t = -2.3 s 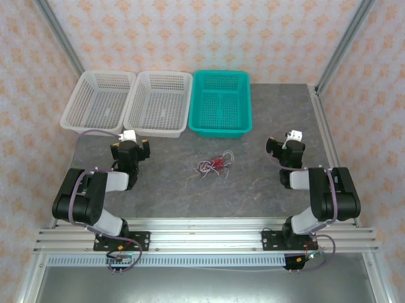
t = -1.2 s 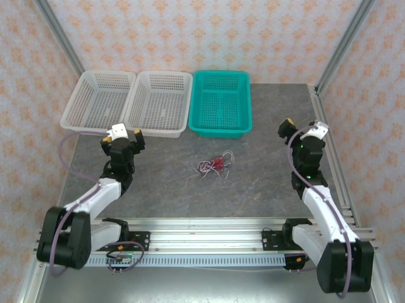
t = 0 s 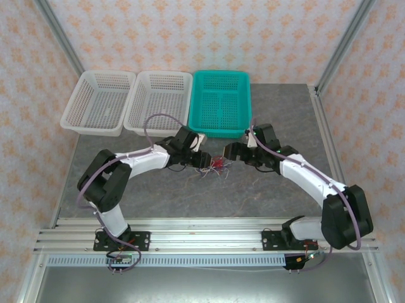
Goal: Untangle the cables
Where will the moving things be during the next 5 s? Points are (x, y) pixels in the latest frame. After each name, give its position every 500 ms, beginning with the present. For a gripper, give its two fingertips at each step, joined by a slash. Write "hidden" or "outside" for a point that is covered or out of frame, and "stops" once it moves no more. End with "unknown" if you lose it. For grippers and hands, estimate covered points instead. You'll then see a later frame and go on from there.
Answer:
white cable: (215, 164) (208, 158) (201, 152) (198, 158) (205, 165) (212, 163) (217, 163) (214, 166) (212, 168) (204, 170) (196, 174)
white cable: (215, 164) (208, 159) (202, 153) (199, 160) (207, 167) (225, 165) (250, 169) (248, 173) (249, 178) (243, 184) (233, 189)
white cable: (212, 166) (206, 160) (200, 155) (198, 161) (205, 168) (225, 166) (251, 169) (248, 174) (249, 179) (242, 184) (232, 189)
red cable: (217, 163) (209, 157) (201, 150) (199, 157) (209, 164) (228, 166) (255, 169) (251, 171) (253, 175) (246, 182) (233, 187)
dark blue cable: (213, 165) (206, 159) (199, 152) (198, 160) (206, 166) (226, 166) (251, 169) (247, 172) (249, 176) (242, 182) (228, 187)
robot's left gripper: (202, 160)/(209, 162) (209, 161)/(209, 161) (195, 149)/(195, 149) (200, 159)/(200, 159) (200, 162)/(200, 162) (189, 158)/(189, 158) (178, 157)/(178, 157) (186, 159)/(186, 159) (180, 156)/(180, 156) (164, 158)/(164, 158) (166, 158)/(166, 158)
robot's right gripper: (226, 153)/(242, 157) (217, 159)/(230, 163) (246, 165)/(246, 165) (216, 154)/(225, 155) (204, 158)/(213, 161) (232, 161)/(232, 161) (274, 163)/(274, 163) (233, 148)/(246, 151) (235, 163)/(246, 162) (263, 167)/(263, 167) (231, 164)/(241, 164)

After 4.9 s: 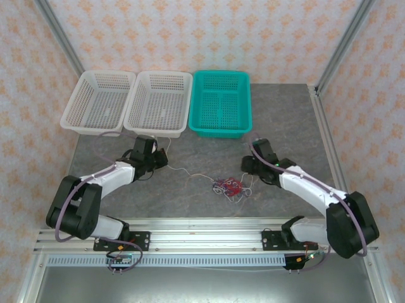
white cable: (196, 174) (191, 166) (183, 156) (179, 148) (186, 146) (202, 109) (219, 70) (218, 103) stops
white cable: (233, 189) (245, 187) (261, 184) (270, 181) (259, 178) (259, 177) (259, 177) (259, 177) (259, 177) (257, 179) (244, 174)
white cable: (232, 189) (244, 188) (261, 185) (272, 182) (260, 179) (261, 179) (261, 179) (261, 179) (261, 179) (258, 180) (247, 176)
red cable: (233, 187) (245, 185) (262, 183) (272, 180) (261, 177) (261, 176) (261, 176) (261, 176) (261, 176) (255, 178) (244, 173)
dark blue cable: (228, 187) (241, 184) (259, 180) (270, 175) (257, 172) (258, 172) (258, 172) (258, 172) (258, 172) (255, 176) (244, 171)
robot's left gripper: (165, 158)/(165, 158) (166, 156)/(166, 156) (147, 155)/(147, 155) (146, 158)/(146, 158) (169, 145)/(169, 145) (184, 72)/(184, 72) (208, 29)/(208, 29) (206, 97)/(220, 95) (196, 74)/(214, 75) (188, 141)/(205, 142) (191, 151)/(205, 148)
robot's right gripper: (246, 163)/(255, 165) (223, 183)/(231, 181) (256, 169)/(256, 169) (275, 166)/(275, 166) (250, 148)/(265, 156) (250, 131)/(263, 139) (256, 128)/(269, 137) (257, 131)/(270, 141) (258, 147)/(273, 157) (251, 169)/(261, 174) (235, 161)/(235, 162)

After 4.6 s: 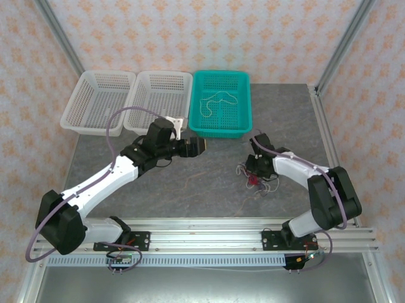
white cable: (256, 179) (241, 173) (226, 167) (224, 165) (224, 164) (242, 163) (253, 160) (236, 158) (222, 158) (226, 158) (224, 154)
white cable: (258, 181) (244, 175) (231, 170) (228, 168) (229, 168) (247, 168) (258, 167) (246, 166) (238, 167) (248, 170) (261, 174)
red cable: (254, 179) (242, 172) (230, 165) (228, 163) (228, 162) (248, 161) (260, 161) (246, 159) (238, 160) (251, 165) (267, 172)
dark blue cable: (254, 177) (241, 170) (228, 164) (226, 162) (227, 161) (246, 159) (258, 158) (246, 158) (238, 160) (249, 164) (266, 171)
robot's left gripper: (188, 143)/(204, 143) (193, 152)/(206, 148) (205, 148)/(210, 144) (205, 153)/(210, 149) (209, 150)/(210, 150) (183, 137)/(183, 137) (159, 136)/(159, 136) (186, 147)/(194, 152) (199, 148)/(208, 160) (199, 140)/(199, 141) (180, 133)/(180, 133)
robot's right gripper: (250, 170)/(253, 171) (231, 159)/(232, 159) (224, 157)/(225, 157) (224, 156)/(224, 156) (225, 154)/(225, 154) (239, 154)/(240, 154) (280, 162)/(280, 162) (242, 149)/(242, 149) (226, 154)/(227, 154) (237, 151)/(240, 151) (282, 169)/(282, 170)

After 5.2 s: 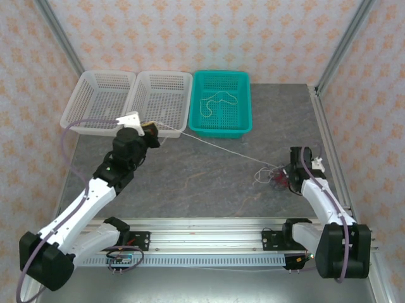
white cable: (214, 148) (185, 135) (185, 125) (198, 110) (209, 98) (221, 93) (223, 106) (221, 110) stops
white cable: (272, 176) (279, 167) (263, 167) (249, 169) (248, 169) (248, 169) (248, 169) (237, 170) (220, 170) (219, 166) (218, 163)
red cable: (281, 178) (285, 163) (266, 159) (251, 160) (251, 160) (252, 161) (252, 161) (243, 162) (228, 161) (227, 156) (227, 153)
dark blue cable: (279, 179) (284, 162) (265, 157) (250, 157) (249, 158) (249, 158) (249, 158) (239, 160) (225, 161) (225, 156) (226, 154)
robot's left gripper: (154, 124)/(154, 124) (134, 128)/(134, 128) (164, 121)/(164, 121) (186, 76)/(186, 76) (202, 36)/(203, 36) (214, 54)/(214, 54) (205, 93)/(220, 93) (196, 88)/(212, 89) (191, 145)/(205, 148) (200, 173)/(211, 174) (208, 173)/(214, 173)
robot's right gripper: (295, 175)/(295, 175) (319, 174)/(319, 174) (266, 155)/(266, 156) (257, 155)/(258, 156) (259, 153)/(260, 154) (260, 155)/(260, 155) (260, 156)/(260, 156) (254, 156)/(254, 156) (235, 153)/(235, 153) (233, 147)/(234, 148) (235, 145)/(235, 146)

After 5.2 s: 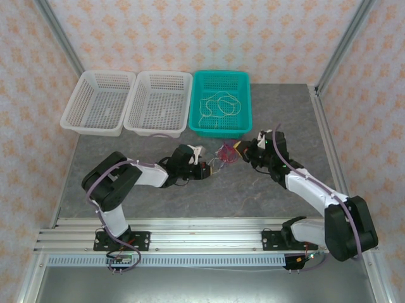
white cable: (218, 162) (205, 155) (192, 147) (197, 121) (213, 107) (215, 113) stops
red cable: (228, 153) (245, 157) (261, 160) (259, 164) (240, 167) (231, 166) (226, 162) (222, 155) (218, 148) (231, 154) (254, 162)
dark blue cable: (227, 154) (242, 157) (258, 160) (256, 165) (236, 169) (227, 169) (223, 164) (220, 157) (217, 150) (226, 154) (246, 161)
robot's left gripper: (211, 171)/(211, 171) (196, 160)/(196, 160) (175, 153)/(175, 153) (186, 137)/(186, 137) (214, 97)/(215, 97) (198, 101)/(215, 103) (188, 157)/(204, 167) (190, 163)/(204, 169) (202, 155)/(203, 155) (187, 149)/(187, 149) (185, 152)/(185, 152)
robot's right gripper: (236, 147)/(236, 147) (278, 159)/(278, 159) (299, 168)/(299, 168) (265, 158)/(265, 158) (245, 162)/(245, 162) (239, 161)/(239, 161) (226, 149)/(226, 149) (224, 140)/(224, 140) (225, 139)/(225, 139) (238, 148)/(238, 149) (261, 156)/(261, 156)

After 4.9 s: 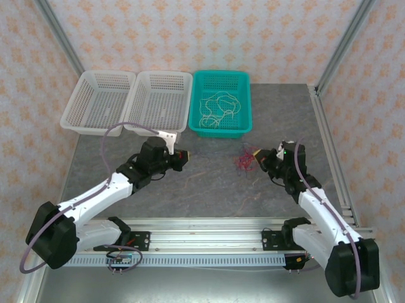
red cable: (245, 161) (263, 166) (249, 164) (244, 162) (245, 162) (245, 161) (241, 163) (222, 170) (221, 172) (230, 163) (270, 164)
dark blue cable: (235, 159) (260, 170) (245, 175) (241, 171) (242, 172) (241, 173) (238, 172) (226, 172) (223, 176) (218, 165) (210, 160)
robot's left gripper: (186, 152)/(186, 152) (160, 145)/(160, 145) (207, 158)/(212, 159) (230, 161)/(233, 160) (231, 164)/(235, 164) (231, 168)/(233, 168) (230, 166)/(230, 166) (224, 167)/(224, 168) (217, 171)/(217, 171) (204, 159)/(204, 159) (182, 154)/(182, 154)
robot's right gripper: (257, 154)/(257, 155) (279, 163)/(279, 163) (254, 152)/(254, 152) (252, 154)/(252, 155) (253, 154)/(253, 154) (253, 154)/(253, 154) (254, 156)/(259, 162) (241, 156)/(251, 159) (219, 172)/(226, 173) (238, 166)/(238, 166) (282, 166)/(282, 166)

